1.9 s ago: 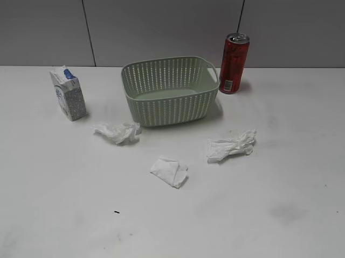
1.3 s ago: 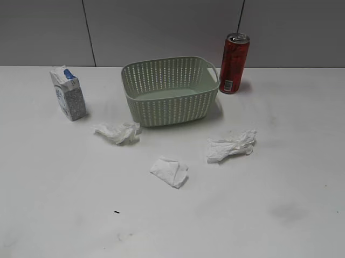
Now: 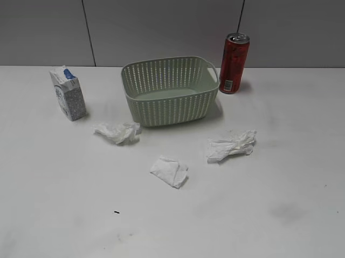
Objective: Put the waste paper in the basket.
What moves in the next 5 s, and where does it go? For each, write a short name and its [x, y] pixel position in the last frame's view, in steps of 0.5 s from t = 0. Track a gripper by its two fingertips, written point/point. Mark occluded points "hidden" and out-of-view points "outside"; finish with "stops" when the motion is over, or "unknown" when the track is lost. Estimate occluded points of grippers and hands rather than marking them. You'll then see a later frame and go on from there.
long crumpled white tissue: [231, 146] [231, 146] [231, 146] [231, 146] [229, 148] [230, 154] [224, 108] [209, 36] [195, 58] [181, 80] [170, 97]
robot's right gripper: outside outside [335, 136]/outside [238, 139]/[264, 128] [218, 149]/[240, 138] [225, 151]/[231, 148] [227, 131]/[230, 130] [200, 10]/[203, 10] [163, 65]/[180, 58] [164, 68]/[190, 59] [236, 133]/[261, 114]

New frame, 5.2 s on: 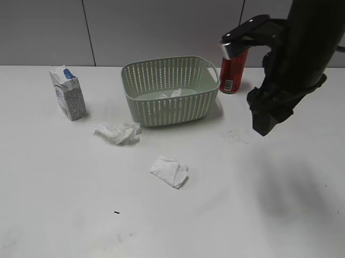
crumpled white tissue: [118, 132] [118, 132] [118, 132] [118, 132] [118, 132] [115, 133] [109, 135] [108, 74] [122, 40] [136, 64] [149, 89]
robot's left gripper: outside outside [35, 82]/[60, 98] [90, 105]/[109, 118] [105, 115]/[124, 128] [121, 129]/[139, 142] [127, 136]/[129, 138] [131, 75]/[131, 75] [152, 45]/[152, 46] [152, 71]/[175, 87] [127, 60]/[151, 77]
robot's right gripper: [262, 131]/[286, 109] [331, 106]/outside outside outside outside stops

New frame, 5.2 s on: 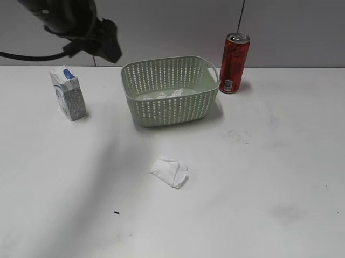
folded white tissue: [170, 171] [170, 171] [170, 171] [170, 171] [170, 171] [170, 172] [168, 162] [155, 80] [163, 21] [159, 65] [155, 91]
robot's left gripper: [92, 46]/[117, 61] outside/[20, 54] outside outside outside stops
robot's right gripper: outside outside [310, 101]/outside [181, 117]/[212, 110] [151, 158]/[177, 140] [159, 179]/[181, 160] [171, 177]/[174, 174] [153, 77]/[153, 77] [164, 15]/[164, 15] [154, 72]/[178, 63] [165, 34]/[192, 28]

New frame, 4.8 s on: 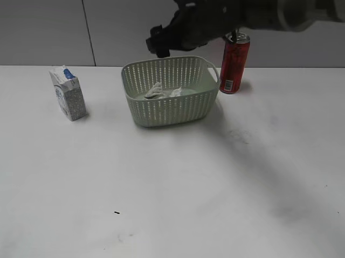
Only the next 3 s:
robot's right gripper: [152, 50]/[177, 43] [225, 45]/[252, 41] [281, 50]/[312, 48] [323, 107]/outside outside outside outside

